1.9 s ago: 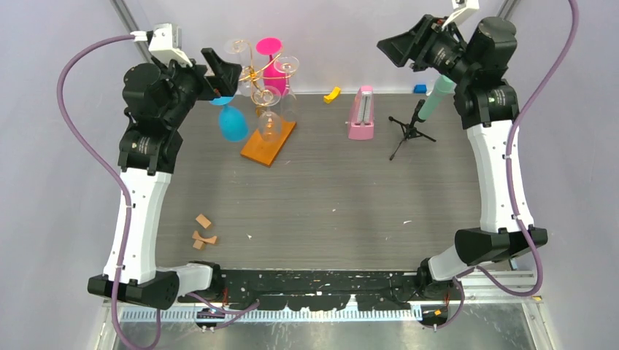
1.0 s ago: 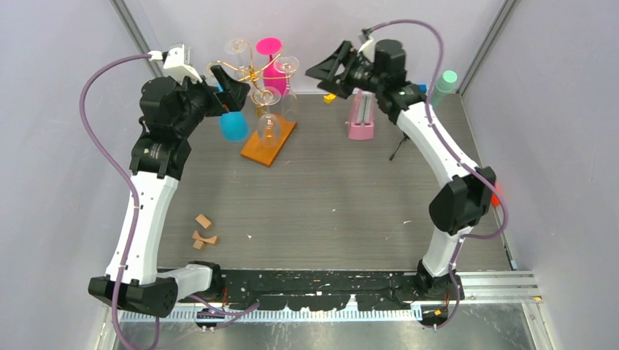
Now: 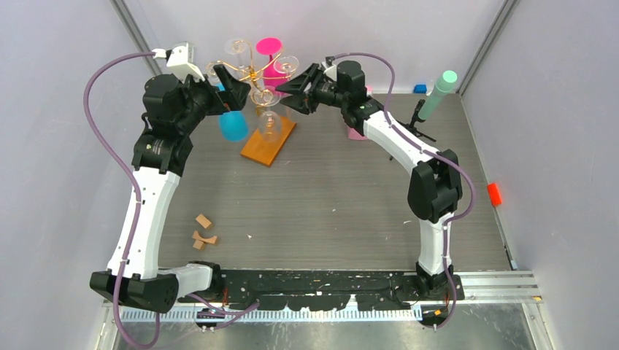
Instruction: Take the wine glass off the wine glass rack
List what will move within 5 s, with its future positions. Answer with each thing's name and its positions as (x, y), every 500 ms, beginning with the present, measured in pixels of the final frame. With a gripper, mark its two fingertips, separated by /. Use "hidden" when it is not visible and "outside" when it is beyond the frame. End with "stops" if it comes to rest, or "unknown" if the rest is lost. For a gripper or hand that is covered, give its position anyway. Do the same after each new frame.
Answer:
clear wine glass: (269, 117) (269, 118) (268, 118) (265, 120) (257, 109) (264, 106) (276, 104) (284, 111) (297, 146) (297, 170) (290, 177)
robot's left gripper: (219, 88)/(248, 84) (217, 88)/(246, 84) (213, 89)/(243, 84) (210, 91)/(240, 85) (207, 92)/(238, 86) (207, 92)/(238, 86) (210, 92)/(241, 87) (229, 101)/(257, 101) (265, 125)/(283, 135) (296, 156)/(304, 167) (307, 162)/(307, 164)
robot's right gripper: (276, 91)/(280, 102) (273, 97)/(273, 99) (272, 97)/(272, 97) (267, 100)/(267, 100) (259, 90)/(259, 90) (263, 82)/(263, 82) (276, 83)/(277, 83) (287, 85)/(287, 86) (306, 118)/(306, 118) (309, 145)/(309, 145) (306, 146)/(306, 146)

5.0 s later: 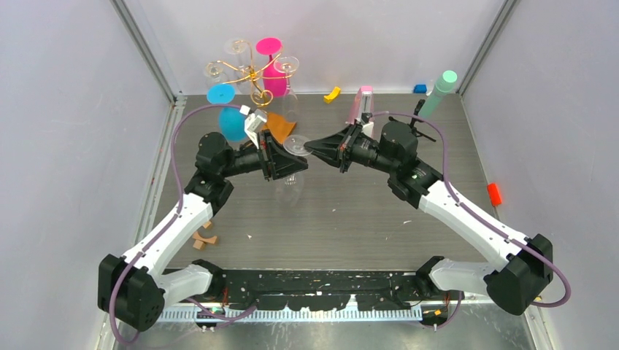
clear wine glass: (290, 177) (288, 177) (280, 146) (272, 125) (271, 125) (269, 123) (267, 122) (267, 120) (290, 129) (338, 157) (375, 170)
robot's left gripper: (307, 162)/(307, 164) (299, 154)/(300, 155) (277, 117)/(278, 117) (260, 97)/(260, 96) (259, 99)/(259, 98) (252, 99)/(252, 98) (256, 100)/(257, 96) (254, 113)/(259, 111) (246, 138)/(262, 145) (232, 149)/(258, 157) (235, 154)/(261, 161)
robot's right gripper: (306, 146)/(306, 146) (311, 137)/(310, 159) (322, 144)/(323, 157) (305, 145)/(303, 152) (292, 138)/(290, 142) (285, 133)/(284, 134) (287, 129)/(286, 129) (288, 128)/(287, 128) (304, 139)/(305, 139) (344, 169)/(345, 169) (368, 177)/(369, 177)

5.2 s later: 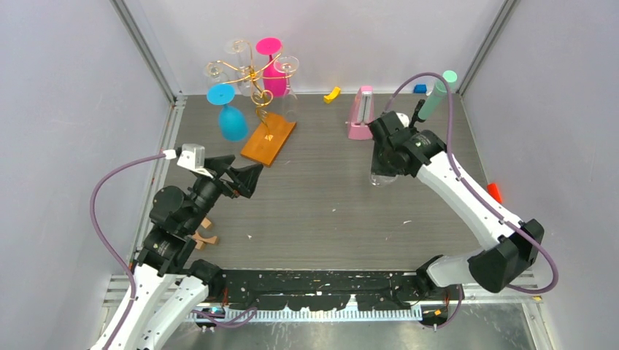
clear wine glass: (385, 172) (398, 168) (398, 171) (396, 166) stops
blue wine glass: (229, 114) (229, 114) (229, 114) (229, 114) (229, 114) (229, 114) (229, 114) (229, 114) (229, 114) (220, 110) (218, 104)
robot's left gripper: (235, 156)/(262, 162) (234, 158)/(261, 164) (235, 157)/(262, 163) (231, 158)/(259, 163) (213, 159)/(243, 155) (213, 138)/(241, 126) (203, 122)/(221, 105) (205, 114)/(217, 101) (207, 103)/(214, 91) (210, 95)/(210, 94) (207, 88)/(207, 87)
robot's right gripper: (378, 171)/(379, 171) (393, 162)/(394, 162) (394, 167)/(395, 168) (391, 156)/(399, 158) (387, 140)/(398, 141) (361, 142)/(371, 145) (360, 148)/(368, 150) stops

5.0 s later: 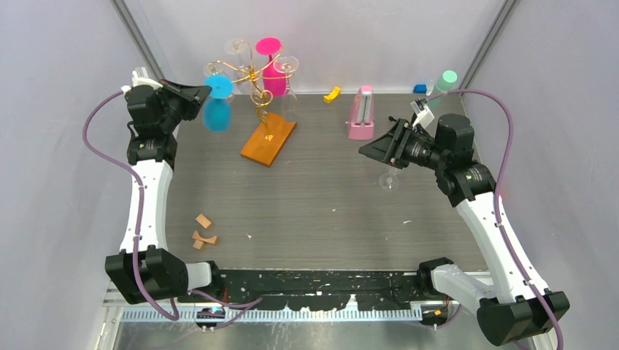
blue wine glass: (218, 104) (223, 100) (238, 100) (249, 119) (281, 140) (294, 133) (297, 135) (300, 136) (324, 156) (363, 189) (407, 198)
robot's left gripper: (207, 88)/(208, 88) (213, 82)/(213, 82) (223, 83)/(223, 82) (230, 103)/(230, 103) (257, 125)/(257, 125) (261, 115)/(261, 115) (260, 113)/(259, 113) (260, 118)/(256, 114) (255, 152)/(259, 140) (226, 170)/(250, 163) (216, 172)/(243, 166)
robot's right gripper: (361, 149)/(368, 152) (362, 148)/(368, 151) (360, 148)/(367, 152) (356, 148)/(363, 156) (329, 155)/(337, 161) (320, 147)/(323, 153) (314, 140)/(312, 144) (318, 140)/(318, 140) (322, 143)/(322, 143) (357, 189)/(357, 189) (396, 197)/(396, 197)

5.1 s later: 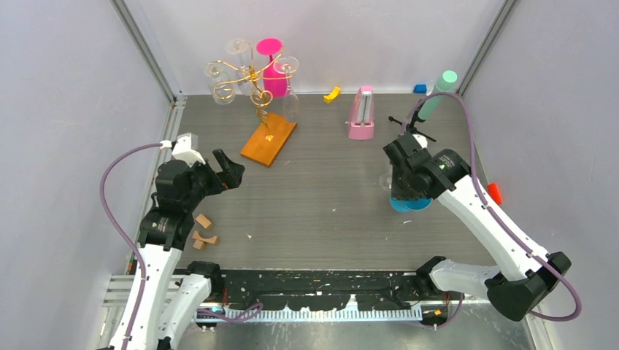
blue wine glass: (412, 198) (427, 188) (426, 175) stops
robot's left gripper: (215, 172)/(242, 166) (214, 173)/(241, 166) (214, 173)/(242, 167) (212, 174)/(240, 167) (211, 174)/(239, 167) (207, 162)/(236, 153) (188, 119)/(211, 100) (196, 80)/(205, 69) (207, 76)/(212, 69) stops
robot's right gripper: (400, 196)/(400, 196) (418, 181)/(418, 181) (416, 168)/(417, 168) (415, 164)/(420, 166) (418, 158)/(423, 160) (419, 135)/(427, 140) (397, 146)/(403, 152) stops

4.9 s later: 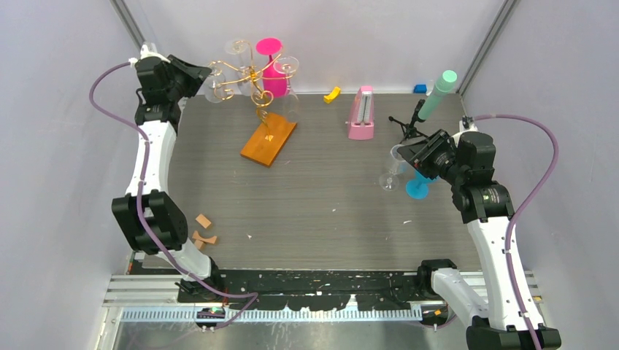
round clear wine glass: (216, 84) (214, 86) (210, 87) (210, 86) (211, 82) (209, 79) (206, 78) (202, 83) (199, 87) (204, 88) (257, 85)
robot's left gripper: (207, 73)/(208, 70) (205, 74)/(206, 72) (202, 73)/(203, 71) (202, 71)/(202, 69) (201, 65)/(201, 64) (205, 64)/(205, 63) (212, 61)/(212, 59) (215, 66)/(215, 64) (196, 78)/(196, 76) (187, 69)/(187, 67) (245, 62)/(244, 61)
robot's right gripper: (400, 149)/(405, 154) (400, 149)/(404, 154) (400, 149)/(404, 154) (400, 150)/(404, 155) (399, 151)/(403, 155) (399, 152)/(403, 156) (399, 152)/(403, 157) (396, 149)/(405, 159) (394, 147)/(402, 158) (392, 145)/(400, 156) (375, 136)/(381, 146)

